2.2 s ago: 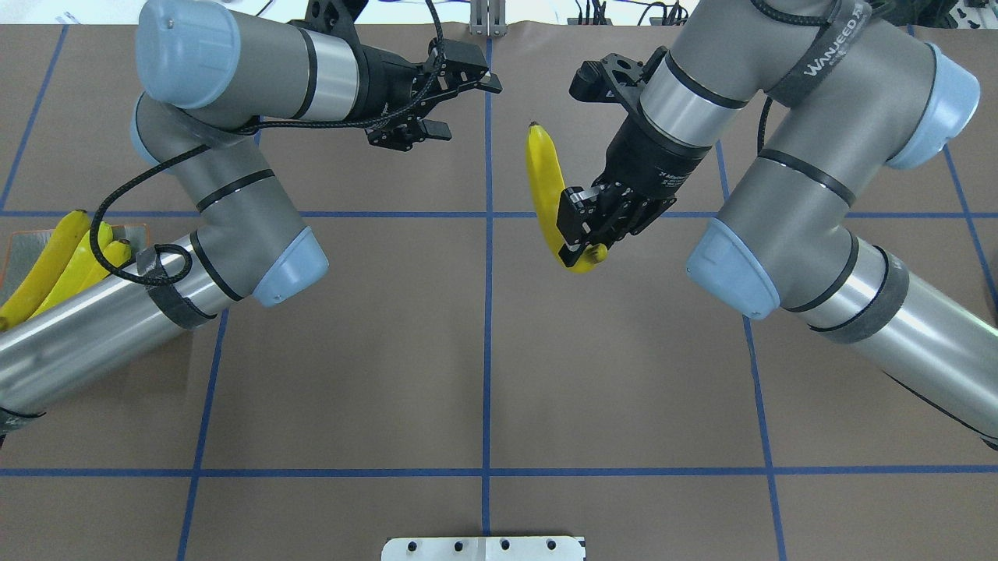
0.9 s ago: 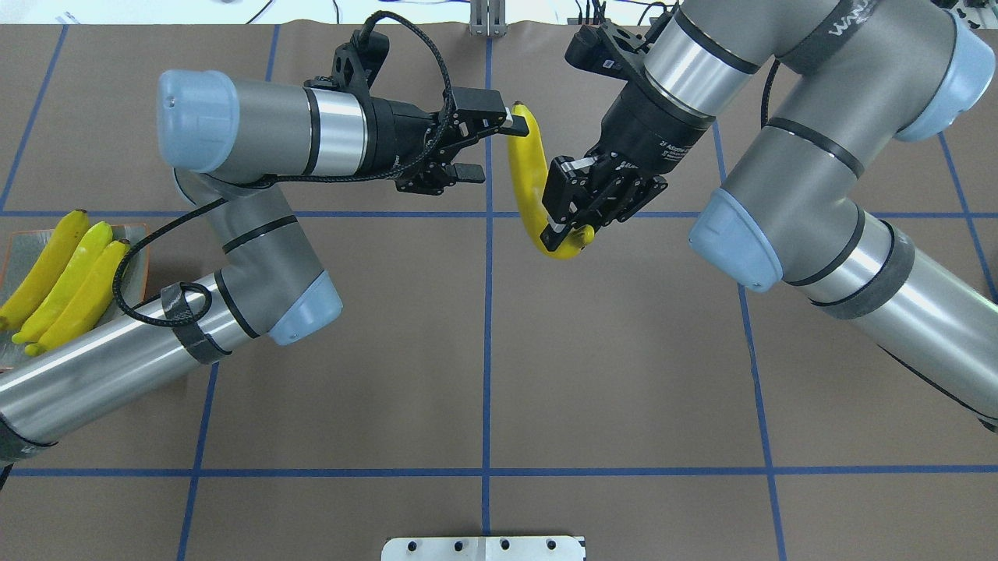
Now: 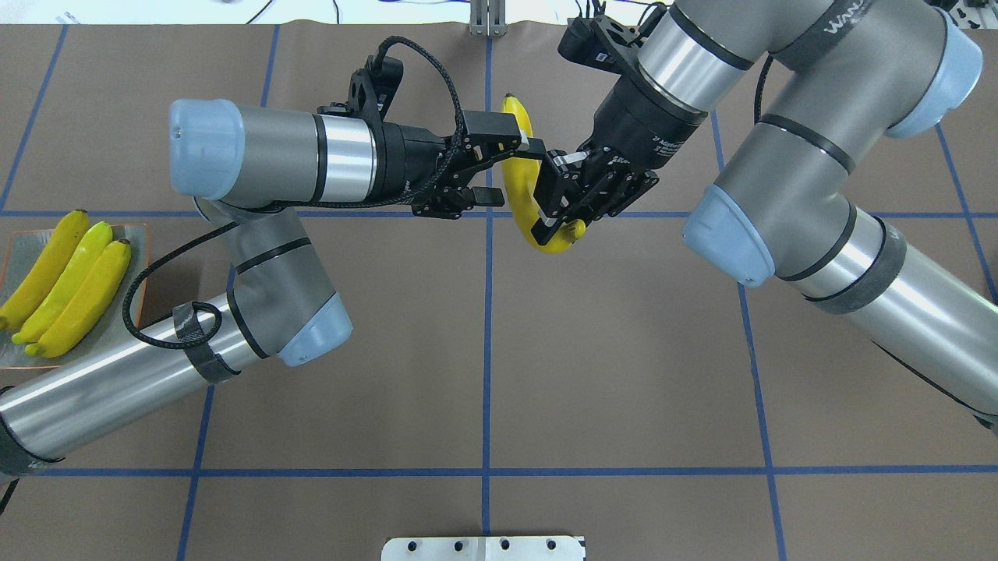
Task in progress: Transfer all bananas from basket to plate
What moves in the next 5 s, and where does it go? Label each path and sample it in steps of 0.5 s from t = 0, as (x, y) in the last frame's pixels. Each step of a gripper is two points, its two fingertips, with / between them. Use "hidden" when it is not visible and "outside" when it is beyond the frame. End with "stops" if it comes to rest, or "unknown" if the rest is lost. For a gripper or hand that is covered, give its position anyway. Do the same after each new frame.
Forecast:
yellow banana: (526, 176) (521, 167) (519, 173) (516, 180) (514, 187) (513, 191) (512, 193) (499, 200) (442, 209) (307, 210) (181, 242)
robot's left gripper: (503, 194)/(541, 152) (500, 190)/(537, 146) (487, 188)/(522, 145) (491, 183)/(526, 140) (495, 187)/(531, 146) (501, 195)/(536, 161) (516, 187)/(532, 173) (512, 188)/(527, 173) (431, 200)/(445, 189) (320, 204)/(333, 196) (209, 233)/(219, 227)
robot's right gripper: (538, 239)/(562, 238) (530, 230)/(553, 232) (522, 220)/(546, 224) (522, 235)/(546, 239) (523, 245)/(547, 250) (525, 249)/(549, 254) (524, 249)/(548, 253) (521, 221)/(578, 234) (572, 206)/(623, 221) (593, 200)/(643, 216) (592, 194)/(643, 209)

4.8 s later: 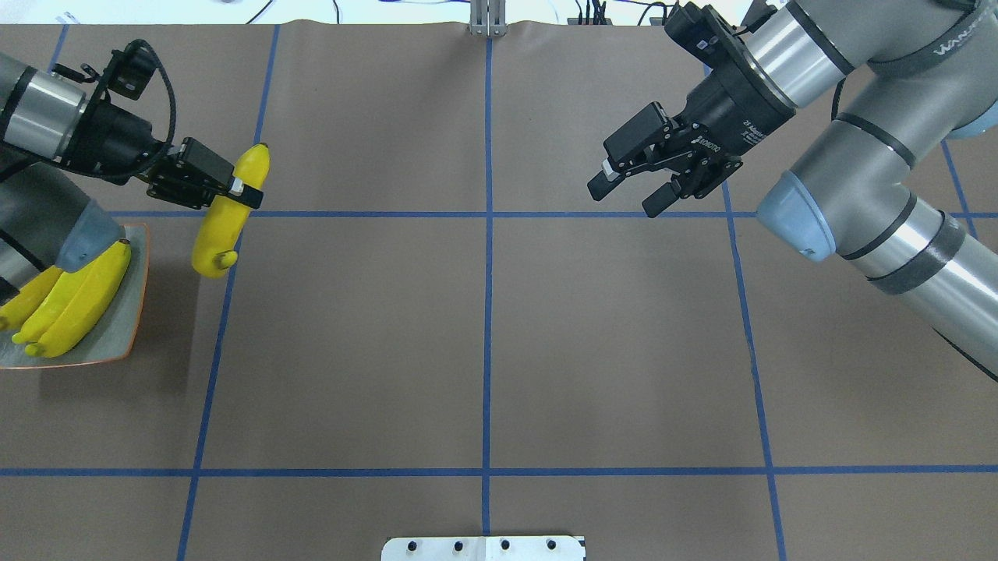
yellow banana: (228, 212) (143, 268) (100, 295) (54, 276) (18, 251) (12, 233) (7, 223) (6, 223) (7, 221) (13, 231) (23, 249)
robot's left gripper: (257, 209)/(268, 202) (173, 260)/(182, 255) (129, 289)/(138, 283) (82, 275)/(91, 267) (33, 257)/(41, 250) (26, 240)/(34, 234) (11, 242)/(17, 238) (10, 245)/(15, 243) (15, 237)/(20, 237) (25, 239)/(31, 240) (41, 241)/(47, 242)

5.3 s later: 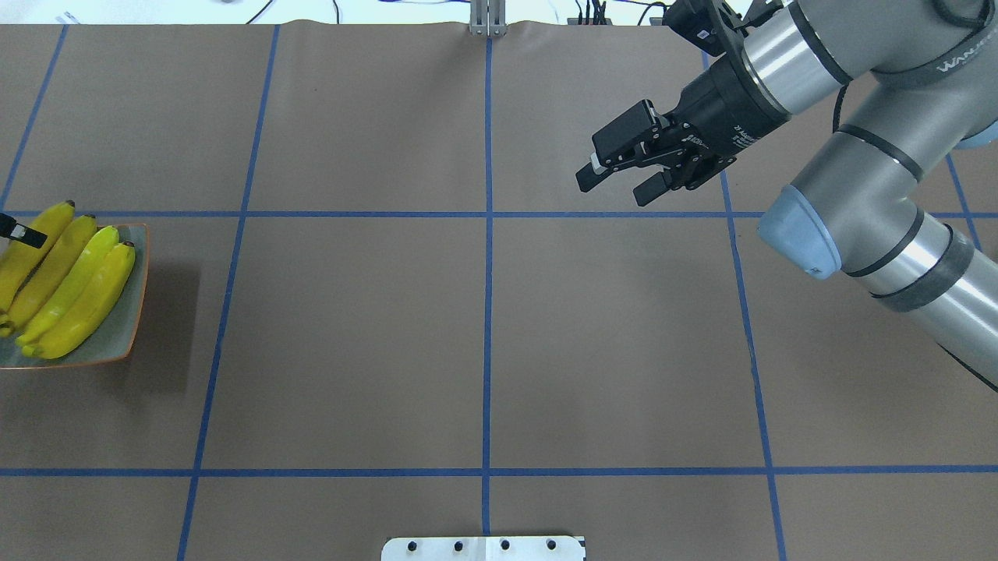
robot's left gripper: (40, 240)/(47, 242) (32, 234)/(43, 238) (26, 197)/(37, 200) outside/(11, 122) outside outside outside outside outside outside outside
robot's right gripper: (582, 186)/(634, 200) (580, 185)/(633, 200) (609, 185)/(661, 200) (734, 138)/(783, 157) (863, 135)/(914, 143) (943, 166)/outside outside outside outside outside outside

